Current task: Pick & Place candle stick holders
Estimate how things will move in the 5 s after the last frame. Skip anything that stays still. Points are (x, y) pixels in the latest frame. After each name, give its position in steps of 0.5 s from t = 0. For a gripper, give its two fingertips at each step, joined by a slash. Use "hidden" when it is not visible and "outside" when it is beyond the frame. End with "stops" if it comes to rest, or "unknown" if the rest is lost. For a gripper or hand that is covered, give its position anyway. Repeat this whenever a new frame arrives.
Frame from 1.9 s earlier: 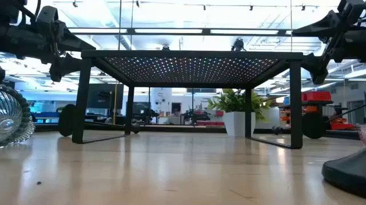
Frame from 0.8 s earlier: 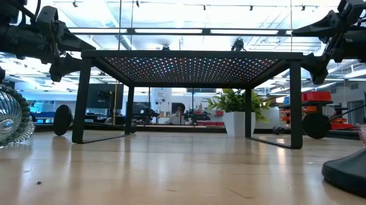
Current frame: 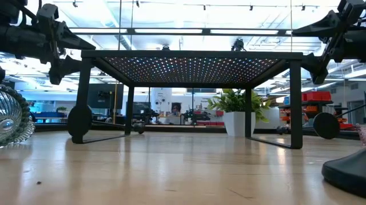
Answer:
black candlestick holder: (104, 123) (104, 123) (98, 123) (92, 123) (94, 123) (98, 123) (103, 123) (101, 123) (96, 123) (97, 123) (102, 124)
black candlestick holder: (309, 126) (304, 126) (297, 126) (297, 126) (303, 126) (307, 126) (306, 126) (301, 126) (298, 126) (299, 126) (305, 126)
robot's left gripper: (96, 66)/(96, 50) (89, 52)/(92, 38) (86, 56)/(93, 49) (85, 89)/(91, 88) (83, 108)/(90, 111) (90, 120)/(97, 122) (95, 121)/(102, 122) (95, 121)/(103, 121) (96, 121)/(103, 122) (91, 119)/(97, 122) (82, 133)/(90, 134)

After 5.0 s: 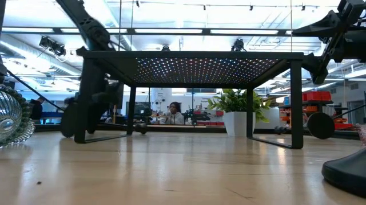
black candlestick holder: (102, 124) (112, 120) (138, 124) (140, 124) (141, 124) (141, 124) (141, 124) (141, 124) (138, 124) (136, 124) (128, 123)
robot's left gripper: (82, 133)/(90, 134) (83, 127)/(90, 129) (101, 127)/(110, 125) (103, 123)/(102, 120) (122, 116)/(113, 117) (123, 123)/(114, 124) (119, 128)/(111, 128) (125, 128)/(118, 128) (114, 130)/(108, 129) (109, 139)/(105, 140) (99, 135)/(95, 135)

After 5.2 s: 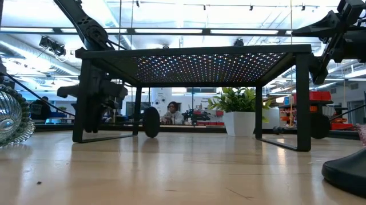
black candlestick holder: (124, 122) (102, 110) (81, 92) (98, 53) (110, 30) (115, 24) (125, 22) (138, 22) (145, 21) (150, 24) (153, 15)
robot's left gripper: (94, 133)/(89, 133) (78, 111)/(73, 110) (42, 89)/(37, 88) (81, 45)/(78, 44) (85, 35)/(81, 34) (90, 31)/(86, 30) (103, 45)/(98, 45) (118, 31)/(114, 32) (122, 26)/(118, 27) (129, 25)/(124, 27) (132, 14)/(127, 17)
robot's right gripper: (288, 36)/(282, 60) (288, 36)/(282, 60) (288, 36)/(282, 60) (288, 36)/(282, 60) (288, 36)/(282, 60) (291, 15)/(286, 39) outside/(280, 15) outside/(239, 11) outside outside/(177, 3) (156, 10)/(165, 22)

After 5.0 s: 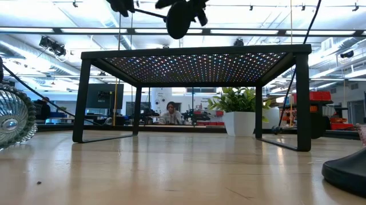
black candlestick holder: (153, 15) (160, 6) (162, 1) (157, 0) hidden hidden hidden hidden hidden (145, 0) (147, 4)
robot's left gripper: (132, 14)/(127, 17) (140, 6)/(135, 10) outside/(139, 2) outside/(137, 3) outside/(138, 3) outside/(137, 4) (142, 2)/(137, 6) (142, 1)/(138, 6) (141, 3)/(138, 6) (134, 10)/(133, 11) (133, 14)/(130, 17)
robot's right gripper: (156, 10)/(165, 22) outside/(157, 14) (141, 2)/(148, 18) outside/(157, 7) outside/(148, 10) outside/(149, 2) outside outside outside outside/(150, 0) outside

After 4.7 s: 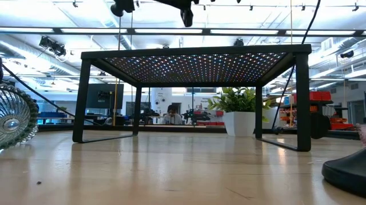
black candlestick holder: (143, 0) (150, 7) (150, 18) (150, 28) (149, 39) (153, 41) (155, 38) (156, 33) (161, 32) (172, 38) (186, 37)
robot's left gripper: (132, 11)/(130, 12) (134, 15)/(129, 19) (134, 16)/(129, 19) (135, 16)/(130, 19) (136, 15)/(132, 18) (138, 14)/(134, 17) (139, 14)/(135, 17) (140, 14)/(136, 17) outside outside outside
robot's right gripper: outside outside (177, 23)/(179, 32) (153, 6)/(156, 11) (146, 18)/(154, 22) (138, 29)/(148, 32) (142, 32)/(143, 32) (147, 39)/(148, 39) (157, 30)/(158, 31) (170, 43)/(170, 43) (173, 36)/(173, 36)

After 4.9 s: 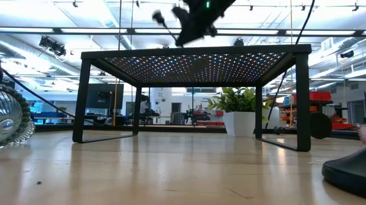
black candlestick holder: (180, 42) (209, 17) (233, 10) (247, 25) (249, 31) (245, 35) (242, 39) stops
robot's right gripper: (176, 45)/(176, 45) outside outside (244, 23)/(244, 23) (240, 33)/(240, 33) (235, 40)/(235, 40) (234, 39)/(237, 41) (246, 25)/(252, 29) (269, 18)/(279, 23) (274, 26)/(285, 28) (269, 30)/(280, 32)

